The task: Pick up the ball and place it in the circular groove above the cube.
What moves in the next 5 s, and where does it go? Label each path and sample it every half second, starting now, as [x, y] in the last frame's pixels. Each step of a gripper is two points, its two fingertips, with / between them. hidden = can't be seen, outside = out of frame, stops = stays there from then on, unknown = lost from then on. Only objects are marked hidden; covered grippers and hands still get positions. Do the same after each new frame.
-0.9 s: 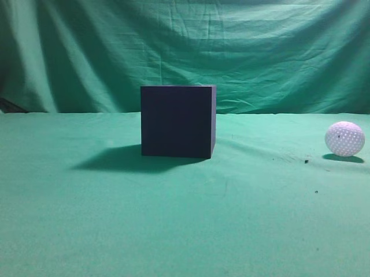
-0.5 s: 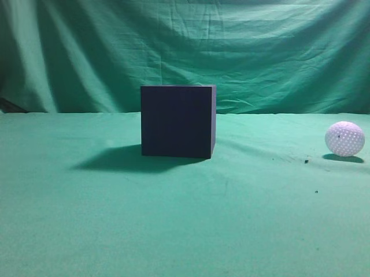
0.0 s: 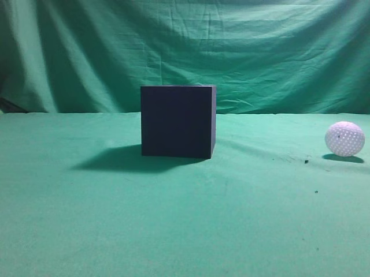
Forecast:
white dimpled ball: [345, 139] [345, 139] [345, 139] [345, 139] [345, 139] [345, 139] [328, 110] [298, 66] [179, 52] [182, 84] [181, 85]
robot's right gripper: outside outside outside outside outside [319, 127]/[357, 120] [320, 143]/[340, 140] [276, 62]/[294, 61] [164, 51]/[183, 52] [162, 80]/[192, 77] outside

